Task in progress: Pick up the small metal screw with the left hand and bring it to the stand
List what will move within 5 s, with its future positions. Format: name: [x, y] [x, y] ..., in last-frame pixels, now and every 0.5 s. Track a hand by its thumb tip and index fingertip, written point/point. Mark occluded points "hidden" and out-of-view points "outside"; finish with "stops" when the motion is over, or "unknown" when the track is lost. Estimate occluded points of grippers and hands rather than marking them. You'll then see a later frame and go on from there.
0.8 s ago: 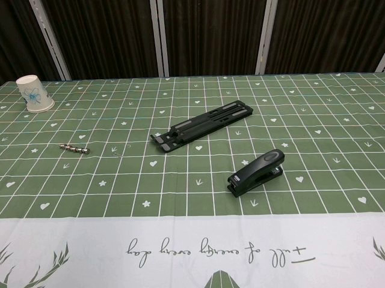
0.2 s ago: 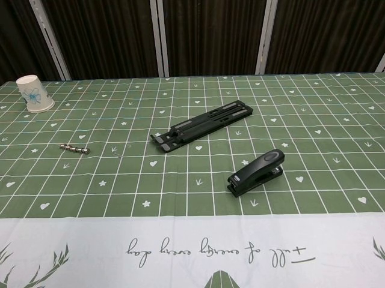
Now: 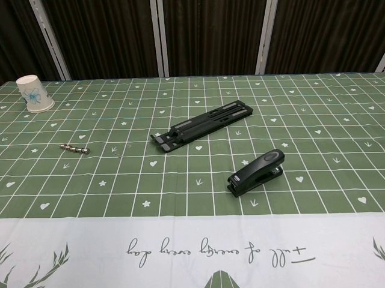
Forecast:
small metal screw: [75, 149] [75, 149] [75, 149] [75, 149] [75, 149] [75, 149] [76, 149] [84, 130] [97, 122] [106, 124] [106, 130]
five-fingered robot hand: outside [0, 131]/[2, 116] [30, 141]/[36, 128] [48, 145]/[54, 136] [54, 145]/[57, 139] [60, 149]/[63, 143] [63, 149]/[65, 144] [71, 127]/[73, 123] [88, 112]/[91, 110] [102, 112]/[105, 111] [102, 118]/[106, 117]

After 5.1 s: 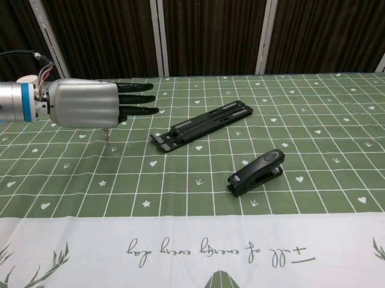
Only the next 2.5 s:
small metal screw: [105, 131] [100, 130] [106, 131] [108, 135] [108, 135] [113, 136]
five-fingered robot hand: [102, 120]/[105, 119] [97, 118]/[100, 117] [102, 119]/[106, 118] [104, 124]/[108, 122] [105, 124]/[109, 123] [110, 125]/[114, 123]

